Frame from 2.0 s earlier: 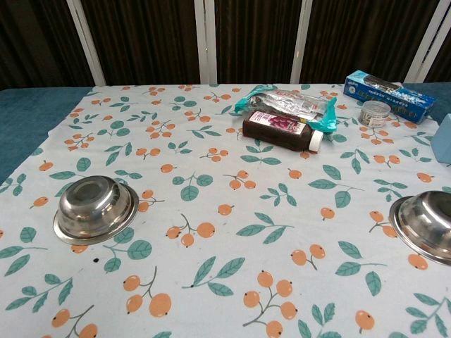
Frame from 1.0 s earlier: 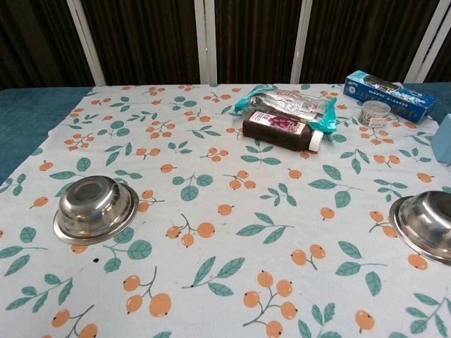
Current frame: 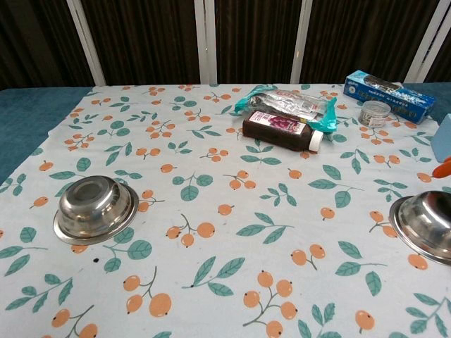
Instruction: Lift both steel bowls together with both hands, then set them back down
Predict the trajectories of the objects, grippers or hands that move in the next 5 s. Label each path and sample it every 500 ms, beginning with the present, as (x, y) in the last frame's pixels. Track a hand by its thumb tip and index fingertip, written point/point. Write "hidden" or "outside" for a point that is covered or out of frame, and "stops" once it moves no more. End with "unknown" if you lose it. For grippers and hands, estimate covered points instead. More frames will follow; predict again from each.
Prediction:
steel bowl: (96, 210) (96, 210) (96, 210) (96, 210) (96, 210) (96, 210) (96, 210) (96, 210) (96, 209) (98, 208) (104, 174)
steel bowl: (437, 227) (437, 227) (437, 227) (434, 225) (434, 216) (439, 198) (445, 189) (449, 185) (450, 179) (450, 176) (450, 161)
left robot hand: outside outside outside outside outside (0, 180)/(20, 104) (36, 221)/(78, 144) (68, 242)/(113, 170) (82, 244)/(124, 176) (86, 239)/(124, 178) (96, 205)/(127, 141)
right robot hand: (450, 236)/(433, 175) (450, 248)/(420, 188) (450, 250)/(417, 191) (448, 248)/(413, 188) (446, 237)/(414, 177) (450, 216)/(423, 159) (450, 205)/(431, 150) (450, 200)/(441, 146) (450, 193)/(446, 141) (450, 190)/(448, 138) (450, 175)/(447, 123)

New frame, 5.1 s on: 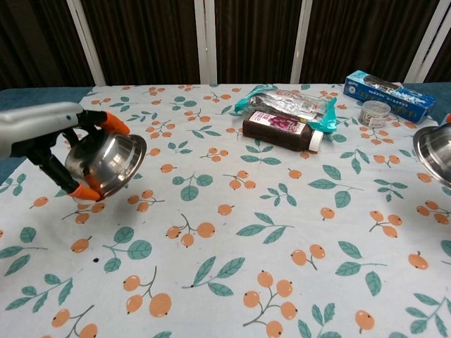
steel bowl: (106, 165) (101, 88) (109, 52) (143, 55) (171, 59) (199, 64) (206, 63) (192, 60) (217, 70) (228, 73) (130, 31)
steel bowl: (450, 157) (430, 91) (410, 40) (380, 40) (342, 52) (304, 61) (280, 69) (285, 69) (274, 79) (285, 62) (345, 59)
left robot hand: (98, 197)/(128, 132) (99, 120)/(113, 44) (108, 86)/(112, 0) (145, 91)/(149, 0) (177, 99)/(178, 2) (209, 111)/(207, 8) (220, 113)/(215, 7) (205, 107)/(197, 1) (235, 121)/(228, 13) (246, 130)/(242, 12) (142, 76)/(143, 3)
right robot hand: (450, 171)/(447, 120) (440, 106)/(431, 51) (421, 48)/(415, 0) (401, 42)/(386, 0) (360, 61)/(348, 3) (318, 73)/(310, 11) (294, 84)/(285, 17) (299, 83)/(289, 16) (279, 99)/(275, 30) (289, 75)/(289, 8) (361, 77)/(346, 4)

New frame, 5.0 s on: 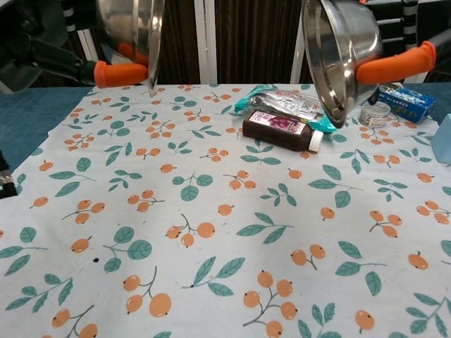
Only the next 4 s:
steel bowl: (133, 27) (91, 89) (52, 138) (69, 172) (94, 192) (100, 216) stops
steel bowl: (342, 56) (386, 101) (414, 139) (418, 180) (417, 198) (417, 216) (411, 222) stops
left robot hand: (147, 72)/(144, 0) (80, 129)/(119, 46) (38, 171)/(85, 103) (55, 201)/(98, 142) (78, 219)/(120, 161) (78, 231)/(129, 168) (53, 193)/(97, 123) (0, 144)/(25, 76) outside
right robot hand: (358, 74)/(345, 0) (406, 126)/(361, 61) (438, 163)/(383, 104) (445, 202)/(386, 148) (442, 219)/(383, 166) (445, 233)/(384, 177) (443, 203)/(396, 141) (450, 155)/(433, 94) outside

